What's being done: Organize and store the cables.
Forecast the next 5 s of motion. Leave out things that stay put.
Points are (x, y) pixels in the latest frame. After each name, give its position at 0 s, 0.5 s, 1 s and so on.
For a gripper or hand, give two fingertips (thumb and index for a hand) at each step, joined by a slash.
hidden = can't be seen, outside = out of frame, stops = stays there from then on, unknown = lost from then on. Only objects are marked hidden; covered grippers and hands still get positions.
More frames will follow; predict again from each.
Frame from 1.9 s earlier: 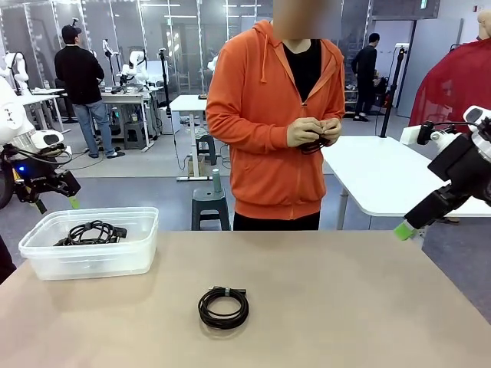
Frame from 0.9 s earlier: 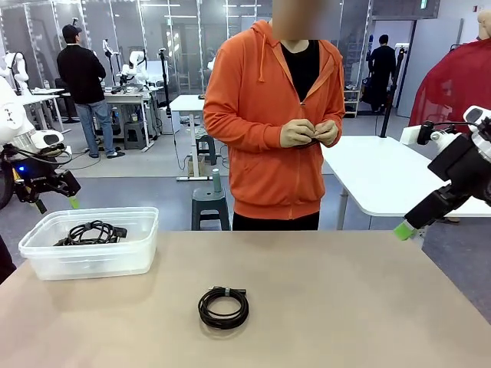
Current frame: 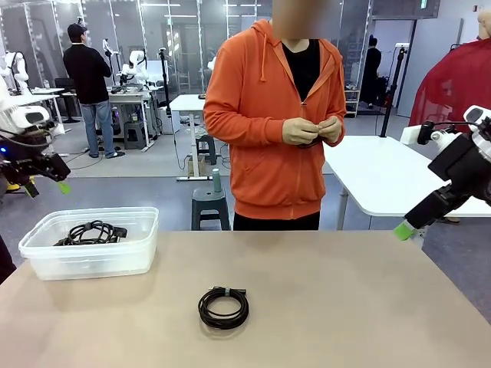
coiled black cable with grey strap: (311, 138) (316, 140) (320, 142) (318, 155) (321, 159) (331, 195) (341, 250) (342, 266) (342, 276) stops
hand on the left: (316, 127)/(319, 130) (321, 131)/(324, 136) (325, 135)/(329, 142) (321, 152)/(322, 160) (316, 156)/(323, 164) (277, 173)/(282, 179) (213, 200)/(209, 202) (211, 207)/(208, 211) (210, 213)/(208, 218) (211, 217)/(208, 222) (211, 221)/(208, 226)
hand on the right: (319, 126)/(319, 133) (323, 130)/(326, 137) (327, 135)/(332, 142) (321, 147)/(331, 153) (318, 151)/(337, 159) (339, 189)/(349, 196) (368, 248)/(354, 251) (359, 247)/(358, 255) (347, 243)/(353, 253) (331, 233)/(336, 241) (315, 223)/(318, 229)
robot's left gripper: (66, 191)/(37, 194) (61, 199)/(35, 194) (62, 212)/(42, 197) (39, 218)/(21, 195) (39, 218)/(21, 196) (39, 218)/(21, 195) (69, 248)/(70, 212) (118, 250)/(128, 214) (160, 242)/(167, 212) (200, 239)/(202, 212) (204, 240)/(206, 213)

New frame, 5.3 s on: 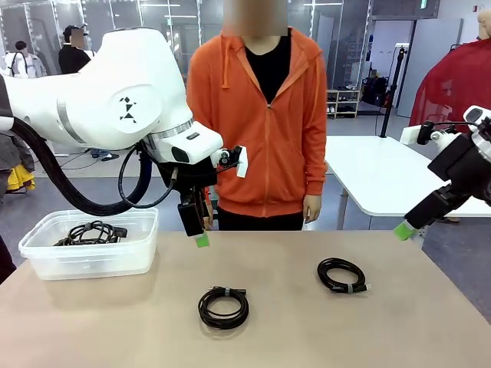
coiled black cable with grey strap: (223, 307) (223, 307) (223, 307) (223, 307) (223, 307) (223, 307) (223, 307) (224, 306) (224, 305) (227, 304) (226, 288)
hand on the left: (211, 223)/(208, 228) (224, 209)/(221, 214) (211, 211)/(208, 216) (192, 217)/(189, 221) (177, 221)/(174, 225) (188, 220)/(185, 225) (194, 219)/(191, 225) (197, 219)/(194, 225) (200, 219)/(197, 225) stops
hand on the right: (305, 217)/(307, 222) (305, 223)/(308, 229) (292, 222)/(294, 228) (275, 220)/(277, 225) (267, 217)/(268, 223) (272, 221)/(274, 227) (276, 223)/(278, 228) stops
robot's left gripper: (204, 240)/(206, 214) (205, 258)/(207, 232) (212, 271)/(214, 247) (217, 277)/(220, 253) (217, 282)/(220, 259) (223, 287)/(225, 264) (227, 295)/(227, 273) (228, 293)/(228, 288) (227, 288)/(227, 288) (227, 290)/(227, 285) (228, 277)/(228, 273)

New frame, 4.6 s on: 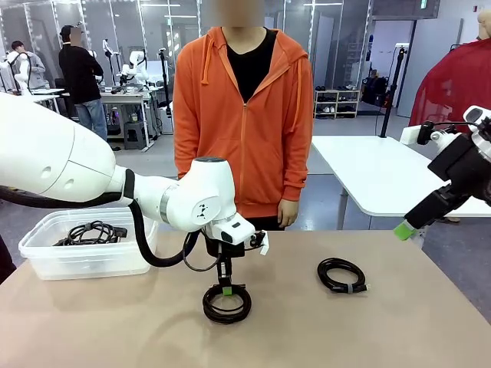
coiled black cable with grey strap: (227, 304) (226, 284) (218, 260) (219, 262) (204, 250) (147, 218) (109, 217) (108, 215) (108, 212) (112, 212) (117, 220)
robot's left gripper: (227, 290)/(227, 285) (228, 271)/(228, 267) (220, 246)/(221, 242) (221, 248)/(221, 244) (211, 237)/(211, 233) (155, 206)/(156, 202) (110, 204)/(110, 200) (112, 205)/(112, 201) (111, 202)/(111, 198) (113, 202)/(112, 199) (119, 213)/(119, 210)

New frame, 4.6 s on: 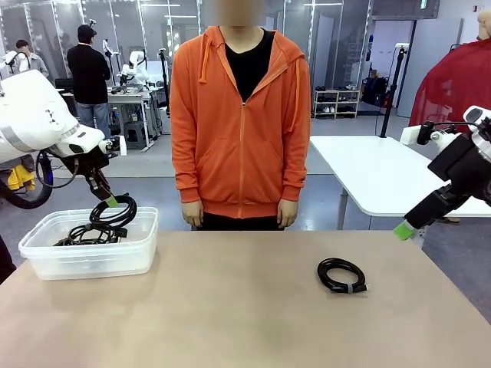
coiled black cable with grey strap: (114, 212) (118, 221) (122, 230) (125, 238) stops
robot's left gripper: (114, 204)/(114, 201) (121, 214)/(120, 212) (124, 220)/(122, 216) (125, 222)/(121, 213) (126, 221)/(120, 208) (125, 220)/(119, 208) (125, 220)/(119, 208) (125, 220)/(119, 208) (127, 200)/(121, 187) (106, 195)/(98, 179) (82, 195)/(82, 174)

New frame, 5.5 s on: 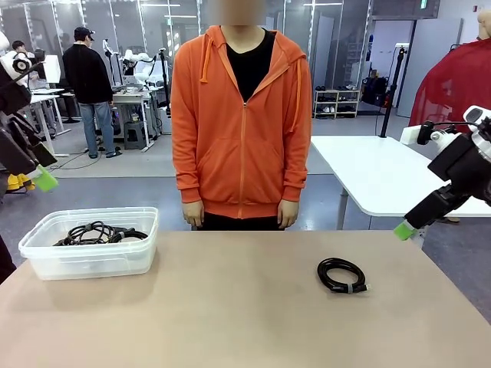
robot's right gripper: (425, 222)/(401, 235) (425, 222)/(401, 235) (422, 219)/(398, 232) (393, 207)/(370, 220) (377, 212)/(362, 230) (368, 219)/(373, 242) (367, 222)/(373, 245) (354, 248)/(362, 272) (353, 262)/(361, 288) (352, 272)/(360, 298) (349, 284)/(355, 302)

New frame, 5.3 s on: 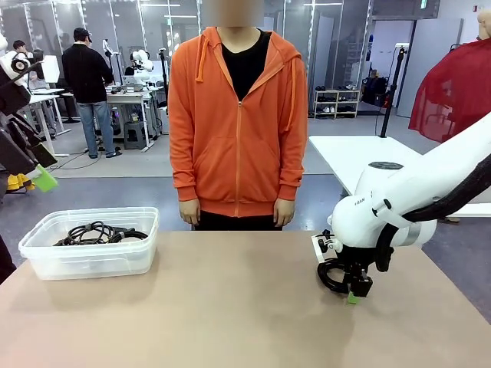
coiled black cable with grey strap: (342, 276) (343, 274) (345, 256) (327, 238) (283, 241) (238, 259) (225, 271) (227, 282) (228, 289) stops
robot's right gripper: (349, 289)/(351, 298) (349, 289)/(351, 295) (351, 272)/(353, 277) (336, 239)/(337, 244) (278, 254)/(278, 259) (232, 271)/(231, 276) (218, 282)/(216, 287) (220, 295)/(218, 301) (226, 291)/(219, 310) (229, 281)/(220, 305) (236, 267)/(232, 293)

